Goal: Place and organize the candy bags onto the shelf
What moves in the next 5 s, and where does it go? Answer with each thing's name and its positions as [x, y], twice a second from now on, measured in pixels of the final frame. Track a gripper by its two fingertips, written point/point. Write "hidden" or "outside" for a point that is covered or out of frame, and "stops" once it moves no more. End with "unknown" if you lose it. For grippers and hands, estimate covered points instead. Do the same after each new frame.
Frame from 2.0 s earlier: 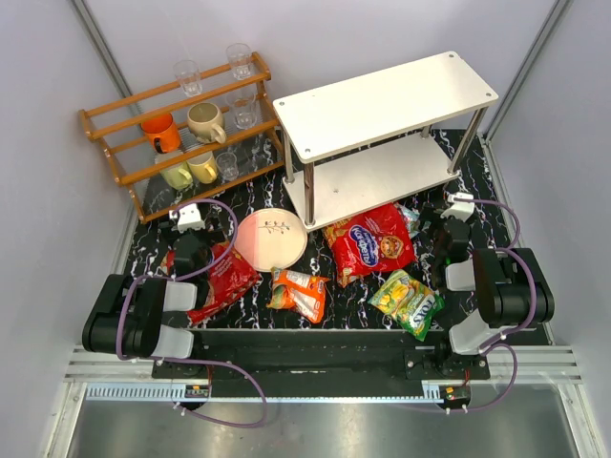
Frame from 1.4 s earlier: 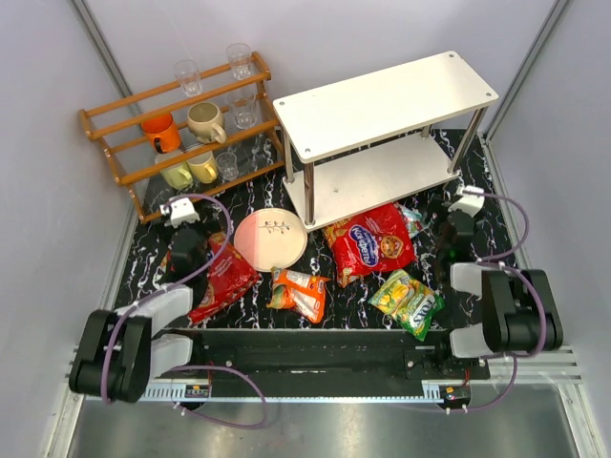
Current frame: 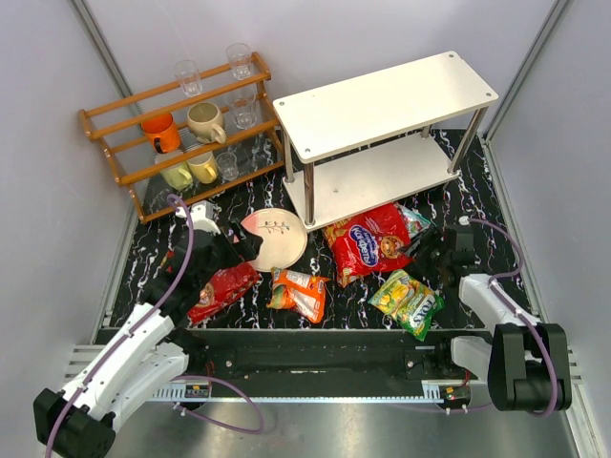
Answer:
large red candy bag: [369, 242] [375, 240] [388, 247] [395, 277] [378, 272] [365, 255] [375, 246] [375, 246] [380, 243] [389, 236] [374, 228]
robot's left gripper: [233, 245]/[260, 238] [236, 248]/[263, 241] [238, 248]/[265, 242] [241, 249]/[267, 244] [243, 252]/[269, 247] [243, 255]/[270, 250] [242, 258]/[269, 253] [246, 258]/[272, 253] [275, 261]/[300, 266] [287, 266]/[311, 274] [281, 259]/[305, 267]
robot's right gripper: [401, 250]/[412, 263] [413, 239]/[413, 239] [399, 240]/[399, 240] [394, 241]/[394, 241] [378, 249]/[378, 249] [402, 245]/[402, 245] [403, 214]/[425, 225] [393, 256]/[410, 274] [389, 269]/[391, 270] [404, 247]/[404, 247] [377, 228]/[377, 228]

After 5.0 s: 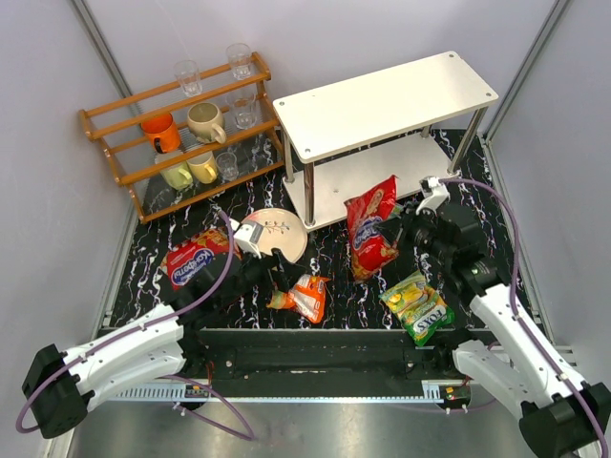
large red candy bag: [372, 227] [351, 204] [346, 202] [353, 200] [353, 200] [354, 194] [350, 179] [347, 172] [343, 177] [341, 179] [343, 181]
robot's right gripper: [375, 226]/[375, 226] [359, 204]/[359, 204] [350, 195]/[350, 195] [366, 185]/[366, 185] [370, 185]/[370, 185] [375, 179]/[375, 179] [375, 154]/[375, 154] [369, 156]/[369, 156] [361, 169]/[361, 169] [362, 166]/[362, 166] [363, 172]/[370, 179]

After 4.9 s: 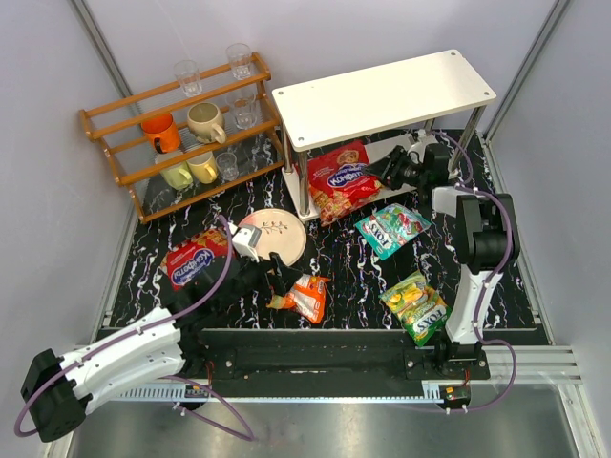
large red candy bag: [210, 274] [210, 274] [210, 274] [210, 274] [210, 274] [210, 274] [210, 274] [210, 274] [210, 273] [238, 272] [293, 271]
robot's left gripper: [275, 264]/[300, 271] [274, 264]/[298, 272] [270, 264]/[296, 272] [269, 265]/[293, 273] [268, 266]/[292, 274] [250, 260]/[277, 263] [206, 256]/[234, 247] [196, 261]/[224, 252] stops
robot's right gripper: [362, 171]/[367, 177] [372, 163]/[384, 169] [382, 191]/[397, 203] [357, 199]/[370, 210] [354, 195]/[364, 204] [325, 218]/[340, 222] [271, 255]/[289, 249] [233, 262]/[253, 254] [235, 272]/[237, 272] [251, 260]/[251, 260] [311, 259]/[311, 259]

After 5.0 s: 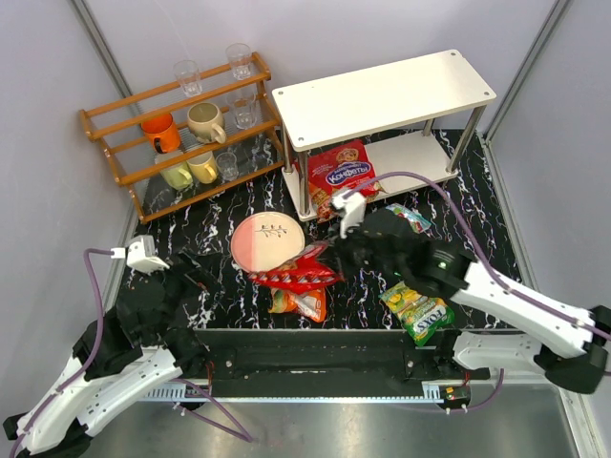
large red candy bag: [298, 271] [318, 274] [323, 276] [323, 276] [322, 276] [324, 276] [323, 275] [321, 276] [334, 288] stops
orange candy bag: [298, 296] [292, 297] [287, 298] [286, 299] [277, 301] [277, 301] [277, 301] [276, 302] [272, 312] stops
robot's left gripper: [193, 262]/[220, 252] [202, 262]/[229, 253] [204, 262]/[232, 254] [213, 262]/[240, 255] [216, 264]/[243, 257] [220, 264]/[248, 258] [225, 263]/[253, 257] [233, 263]/[261, 258] [276, 265]/[298, 266] [298, 274]/[305, 275] [317, 284]/[317, 280]
robot's right gripper: [318, 257]/[318, 257] [300, 272]/[318, 268] [329, 265]/[347, 260] [328, 286]/[333, 284] [318, 296]/[335, 290] [348, 253]/[378, 253] [350, 278]/[374, 291] [350, 276]/[350, 276] [352, 273]/[352, 273] [348, 263]/[348, 263] [339, 263]/[339, 263]

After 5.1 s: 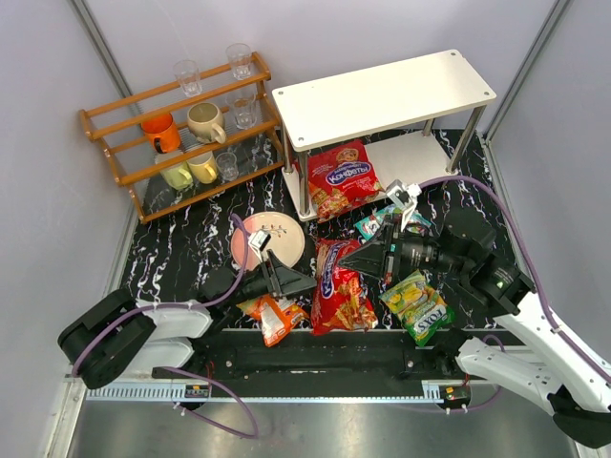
large red candy bag: [340, 288] [323, 283] [330, 293] [332, 293] [332, 293] [332, 293] [331, 293] [339, 285] [363, 269] [418, 238] [418, 202]
robot's left gripper: [318, 285]/[317, 281] [307, 274]/[303, 275] [296, 267]/[297, 274] [291, 274]/[302, 277] [291, 287]/[309, 287] [304, 292]/[313, 293] [320, 294]/[321, 294] [312, 291]/[322, 293] [307, 251]/[325, 258] [292, 261]/[311, 268] [292, 262]/[312, 270]
robot's right gripper: [339, 262]/[339, 262] [333, 260]/[333, 260] [357, 282]/[357, 282] [355, 285]/[382, 290] [348, 291]/[369, 302] [337, 289]/[355, 299] [334, 292]/[352, 301] [333, 294]/[336, 295] [370, 273]/[374, 274] [426, 248]/[431, 250] [424, 212]/[430, 215]

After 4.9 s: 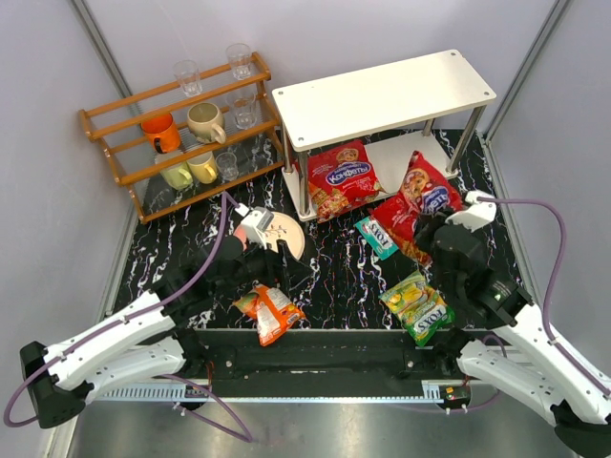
large red candy bag: [416, 206] [426, 184] [424, 174] [418, 162] [417, 151] [403, 152] [399, 156] [404, 163] [396, 158] stops
robot's left gripper: [292, 262]/[312, 270] [291, 262]/[311, 270] [291, 263]/[311, 271] [288, 257]/[310, 266] [283, 257]/[308, 268] [277, 258]/[303, 267] stops
robot's right gripper: [422, 215]/[428, 217] [445, 195]/[450, 198] [430, 179]/[433, 182] [426, 166]/[429, 169] [425, 151]/[427, 154] [404, 152]/[407, 155] [401, 146]/[414, 161] [406, 154]/[424, 168] [403, 158]/[406, 161] [400, 159]/[415, 173] [407, 174]/[424, 190]

